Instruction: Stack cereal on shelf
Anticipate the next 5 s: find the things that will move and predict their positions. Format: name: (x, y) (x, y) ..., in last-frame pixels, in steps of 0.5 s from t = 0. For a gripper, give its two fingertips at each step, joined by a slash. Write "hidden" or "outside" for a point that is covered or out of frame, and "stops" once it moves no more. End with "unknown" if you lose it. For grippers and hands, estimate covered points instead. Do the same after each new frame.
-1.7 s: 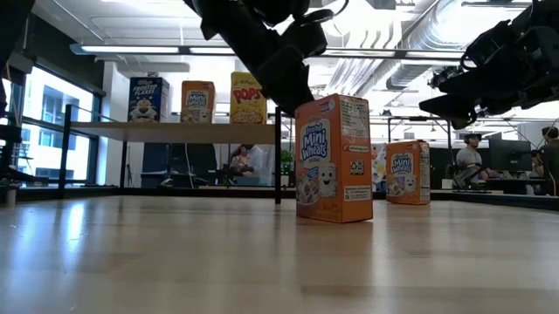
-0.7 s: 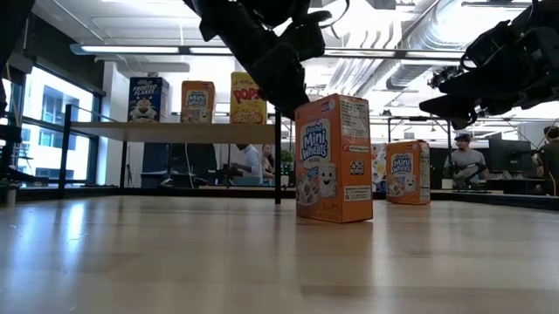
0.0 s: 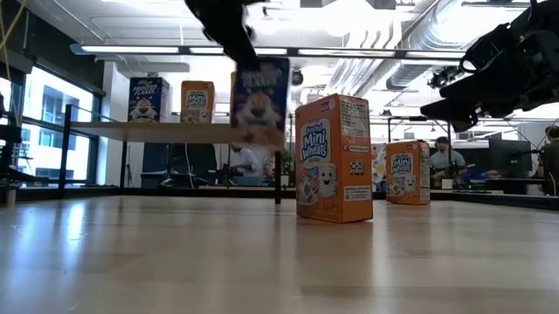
blue Frosted Flakes box: (260, 103) (202, 66) (156, 47) (134, 49) (131, 59) (134, 72) (136, 85) (137, 91) (137, 93) stops
robot's left gripper: (259, 72)/(255, 67) (200, 36)/(194, 30) (154, 18)/(148, 15) (134, 22)/(127, 23) (130, 31)/(123, 32) (136, 47)/(130, 47) (140, 63)/(136, 61) (142, 69)/(138, 67) (142, 74)/(137, 72) (142, 74)/(137, 72) (141, 62)/(137, 60)
robot's right gripper: (437, 96)/(420, 113) (439, 101)/(421, 117) (440, 105)/(422, 121) stops

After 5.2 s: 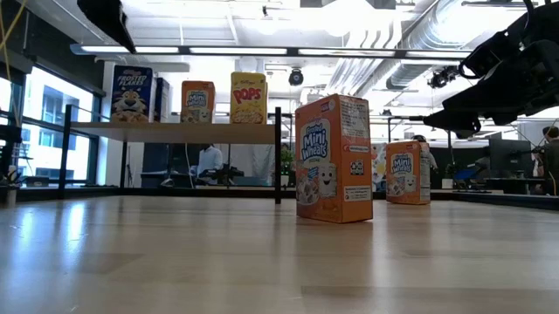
robot's left gripper: (134, 51)/(131, 50) (111, 58)/(107, 54) (115, 87)/(112, 85) (119, 93)/(119, 91) (117, 84)/(119, 81) (144, 58)/(144, 50) (173, 39)/(171, 28) (197, 29)/(195, 15) (206, 13)/outside outside outside
robot's right gripper: (440, 108)/(423, 124) (440, 108)/(423, 124) (440, 108)/(423, 124) (440, 108)/(423, 124) (441, 108)/(423, 124) (441, 108)/(423, 124) (441, 109)/(423, 125) (436, 111)/(421, 126) (425, 94)/(415, 113) (411, 35)/(407, 52) (406, 30)/(414, 39)

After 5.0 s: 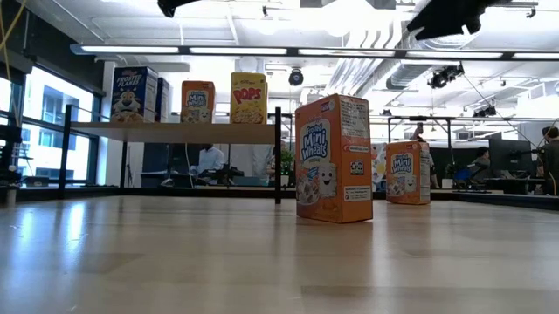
orange Mini Wheats box: (408, 173) (408, 173) (408, 173) (408, 173) (408, 173) (408, 173) (409, 173) (411, 173) (413, 166) (415, 156) (418, 146)
robot's left gripper: outside outside outside outside outside outside outside outside (211, 14)/(213, 2) stops
robot's right gripper: (406, 30)/(414, 39) (402, 39)/(415, 50) (401, 80)/(417, 87) (400, 120)/(416, 124) (401, 142)/(417, 143) (403, 152)/(418, 152) (410, 152)/(421, 152) (413, 152)/(421, 152) (418, 150)/(425, 150) (425, 145)/(430, 145) (426, 121)/(432, 122)

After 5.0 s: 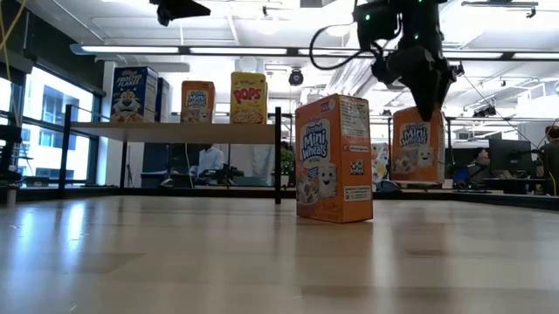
orange Mini Wheats box: (418, 146) (395, 122) (340, 48) (308, 27) (285, 57) (265, 63) (255, 58) (251, 62) (246, 74) (257, 107) (274, 147)
robot's left gripper: (211, 13)/outside (213, 8)/outside outside (233, 4)/outside (242, 22)/(236, 5) (248, 34)/(243, 16) (250, 43)/(247, 26) (249, 43)/(246, 26) (241, 25)/(236, 7) outside outside
robot's right gripper: (426, 121)/(432, 122) (406, 98)/(411, 102) (361, 28)/(365, 37) (333, 0)/(334, 11) (311, 43)/(311, 50) (289, 50)/(291, 57) (282, 42)/(283, 51) (276, 38)/(278, 47) (274, 48)/(277, 58) (282, 89)/(284, 95) (292, 120)/(291, 122)

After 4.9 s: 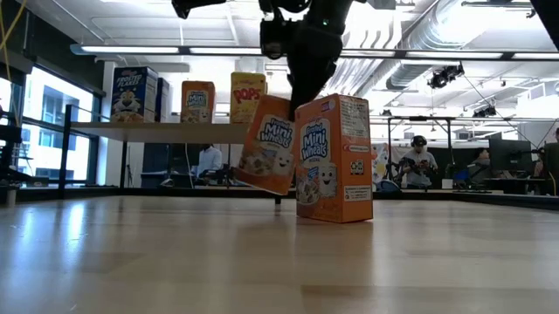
orange Mini Wheats box: (273, 146) (280, 151) (284, 158) (286, 162) (291, 165) stops
robot's left gripper: outside outside (227, 1)/outside (227, 1)/outside (227, 1)/outside (226, 1)/outside (225, 5)/outside (225, 5)/outside (226, 8)/outside (238, 29)/(236, 12) (256, 49)/(257, 34)
robot's right gripper: (292, 120)/(291, 122) (298, 124)/(296, 126) (300, 134)/(298, 135) (300, 134)/(298, 135) (300, 133)/(297, 134) (305, 99)/(302, 104) (319, 21)/(316, 33) (373, 16)/(367, 29) (416, 46)/(407, 59) (429, 72)/(421, 85) (431, 86)/(423, 98)

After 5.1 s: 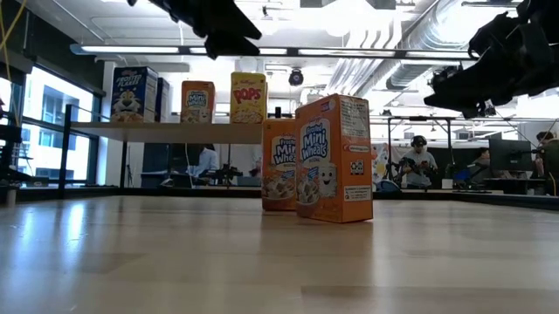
orange Mini Wheats box: (291, 165) (291, 165) (291, 165) (291, 165) (291, 165) (291, 165) (291, 165) (291, 165) (290, 164) (281, 155) (265, 137)
robot's left gripper: (260, 54)/(261, 39) (273, 78)/(275, 66) (274, 80)/(276, 72) (277, 73)/(280, 67) (287, 89)/(290, 86) (286, 101)/(290, 97) (287, 125)/(292, 122) (287, 143)/(291, 141) (288, 142)/(290, 140) (288, 139)/(289, 136) (271, 118)/(271, 115)
robot's right gripper: (432, 90)/(424, 101) (435, 100)/(428, 114) (435, 101)/(428, 115) (435, 101)/(428, 115) (435, 102)/(429, 116) (436, 103)/(429, 117) (438, 108)/(431, 121) stops

